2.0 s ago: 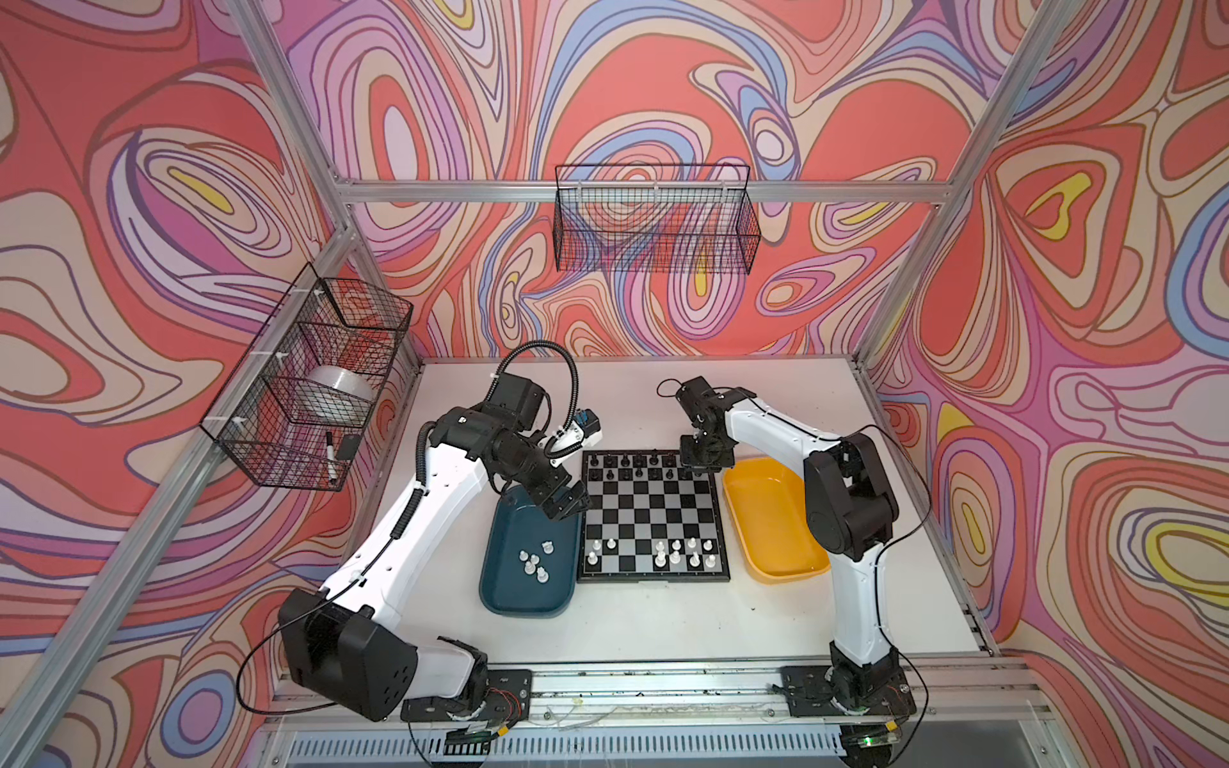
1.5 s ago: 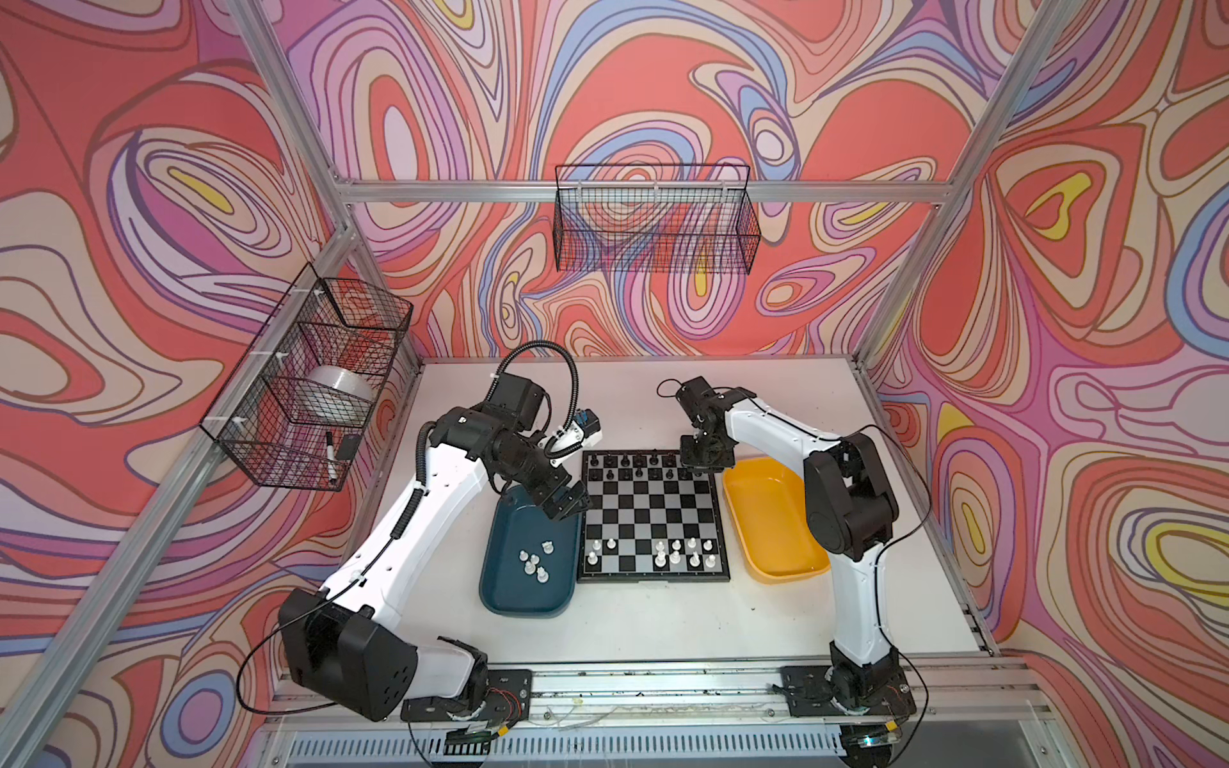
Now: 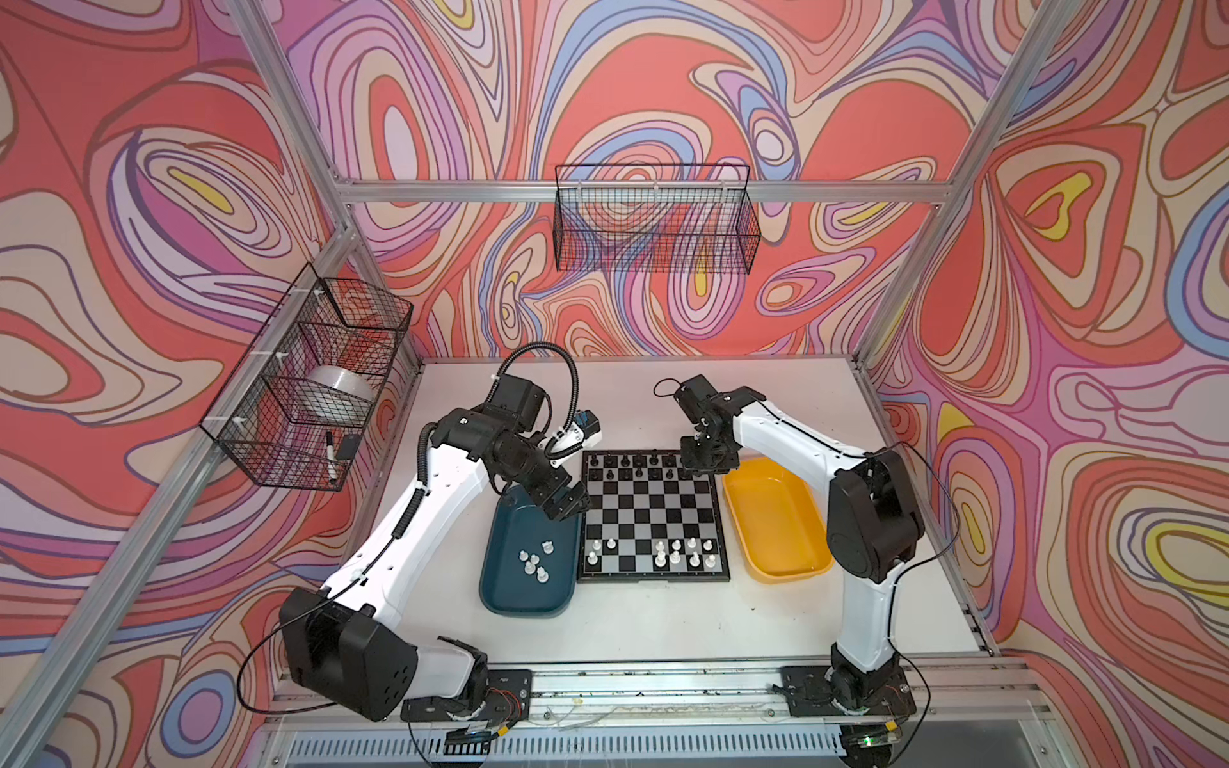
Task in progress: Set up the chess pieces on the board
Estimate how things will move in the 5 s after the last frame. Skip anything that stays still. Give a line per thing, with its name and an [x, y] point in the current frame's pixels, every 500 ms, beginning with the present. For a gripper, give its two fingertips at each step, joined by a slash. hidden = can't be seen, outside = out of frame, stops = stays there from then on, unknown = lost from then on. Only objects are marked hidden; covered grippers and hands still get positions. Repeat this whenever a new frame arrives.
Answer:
robot's left gripper: [561, 469]/[589, 506] [543, 466]/[576, 500] [517, 493]/[548, 522] [517, 506]/[543, 531] [529, 523]/[545, 541] [540, 532]/[551, 547] [545, 540]/[553, 551] stops
robot's right gripper: [694, 471]/[706, 470] [705, 489]/[712, 488] [692, 499]/[698, 498] stops

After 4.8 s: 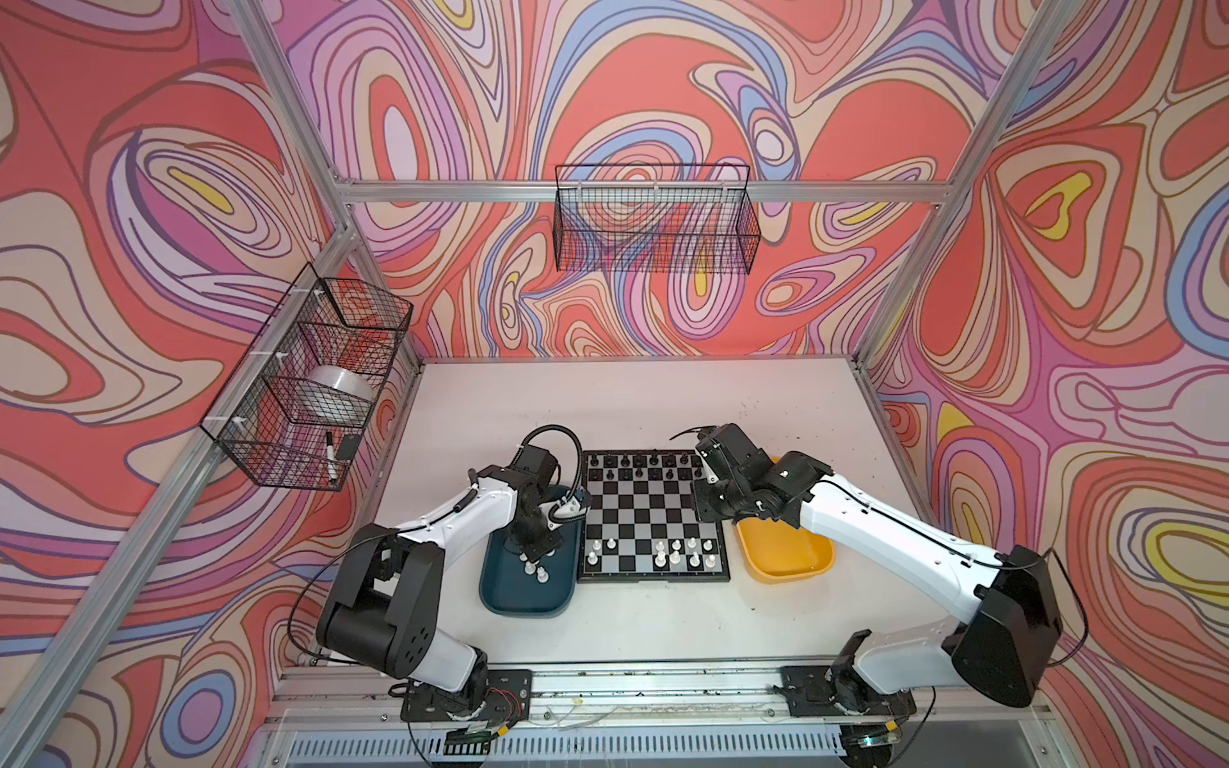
robot's left gripper: [548, 548]/[549, 549] [548, 542]/[549, 544] [560, 519]/[561, 521] [595, 538]/[596, 541] [608, 557]/[608, 559] stops
robot's right gripper: [695, 503]/[701, 502] [694, 504]/[699, 503] [695, 503]/[700, 503] [718, 495]/[723, 495] [742, 497]/[748, 497] stops

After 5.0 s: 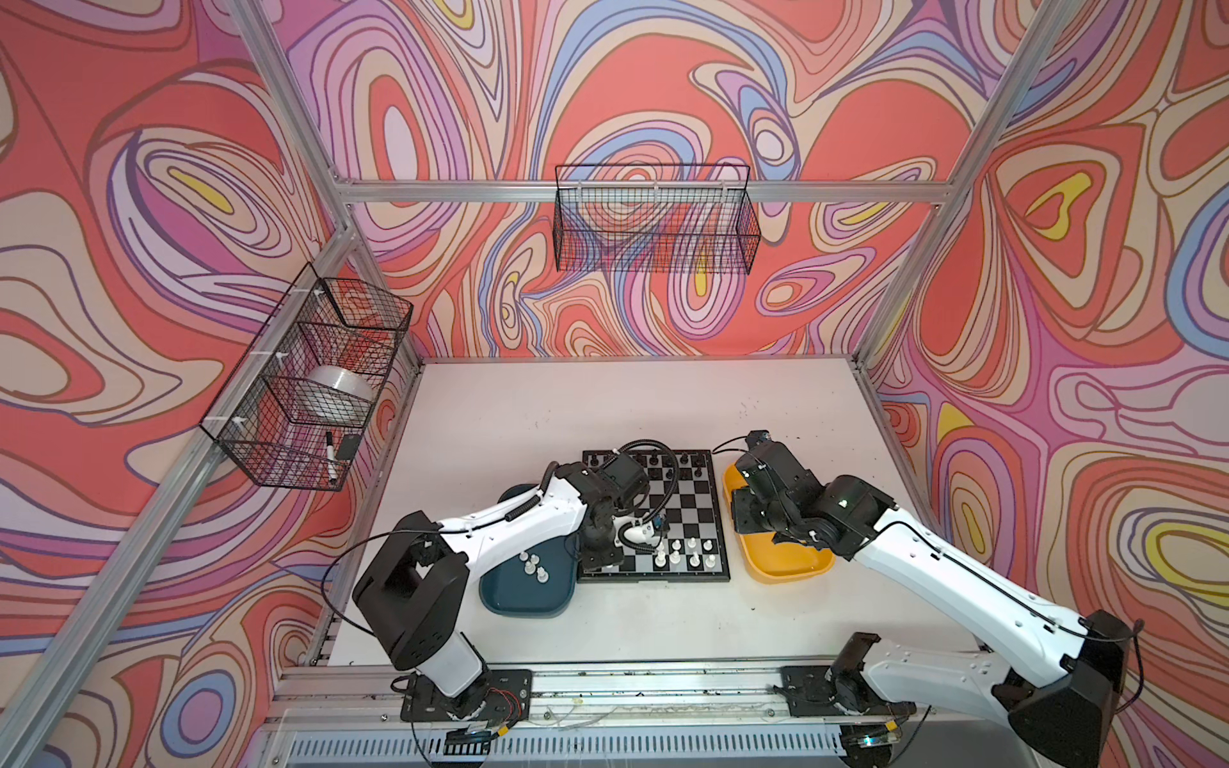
robot's left gripper: [606, 551]/[608, 563] [584, 538]/[587, 554] [542, 557]/[547, 575] [538, 554]/[545, 577] [537, 558]/[543, 579] [539, 556]/[545, 577] [538, 564]/[543, 583] [540, 566]/[544, 581] [540, 570]/[543, 581] [540, 571]/[542, 578] [543, 557]/[545, 564]

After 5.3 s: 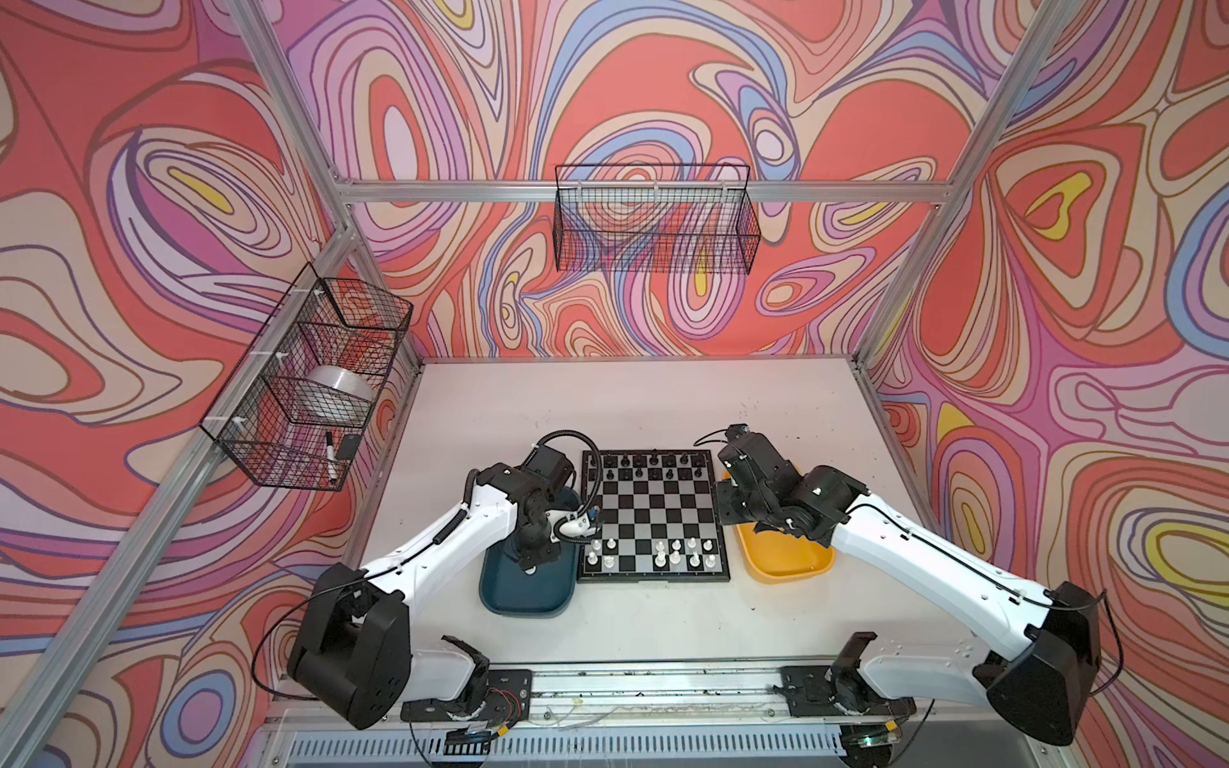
robot's left gripper: [544, 549]/[545, 556] [549, 532]/[551, 538] [555, 530]/[556, 536] [577, 526]/[578, 533] [614, 532]/[615, 539] [634, 544]/[635, 550] [642, 548]/[642, 555] [644, 550]/[645, 557] [644, 554]/[644, 561] [642, 554]/[643, 564] [639, 552]/[640, 573]
robot's right gripper: [720, 497]/[726, 496] [720, 497]/[726, 497] [719, 497]/[725, 497] [719, 497]/[724, 497] [731, 498]/[736, 498] [740, 503]/[746, 502] [744, 506]/[750, 506] stops

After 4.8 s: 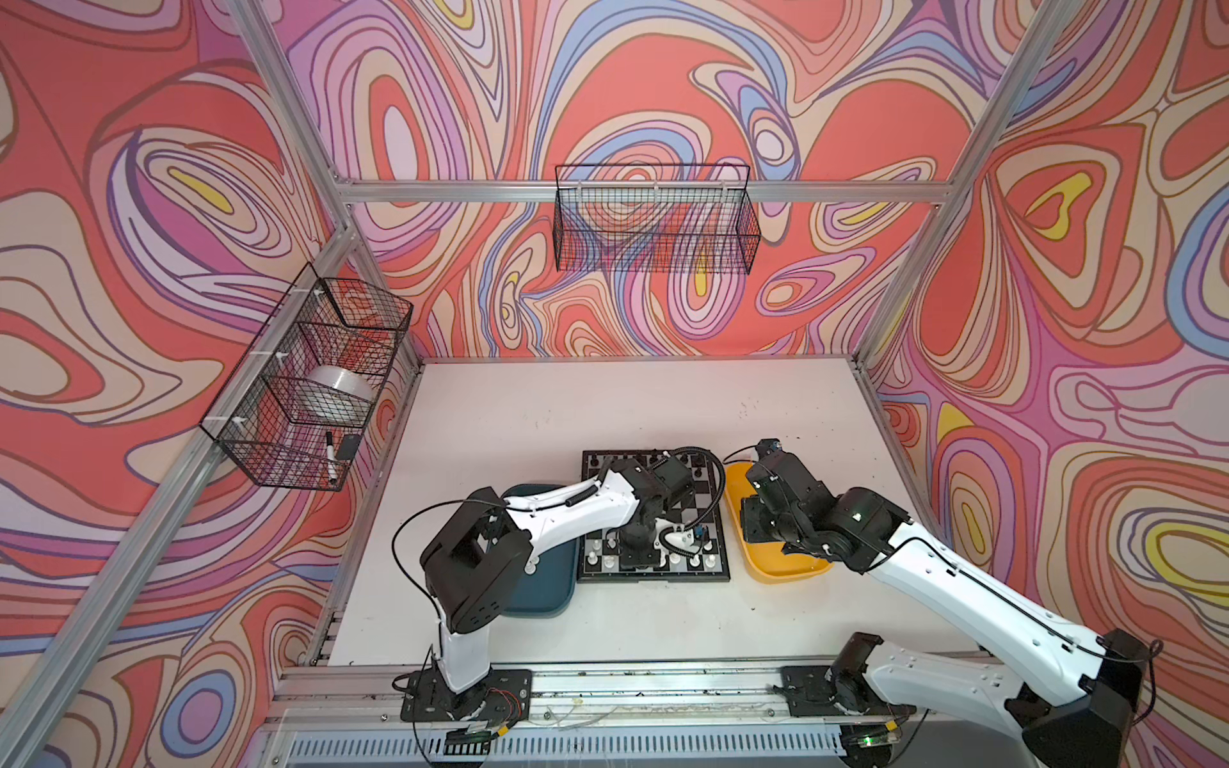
robot's left gripper: [643, 552]/[643, 568] [636, 548]/[637, 571] [601, 513]/[606, 536] [540, 538]/[546, 556] [523, 554]/[530, 569] [520, 554]/[527, 571] [522, 555]/[530, 571] [526, 556]/[533, 570] stops
robot's right gripper: [747, 511]/[753, 511] [747, 511]/[753, 511] [746, 509]/[752, 509] [711, 499]/[717, 499] [701, 502]/[706, 501] stops

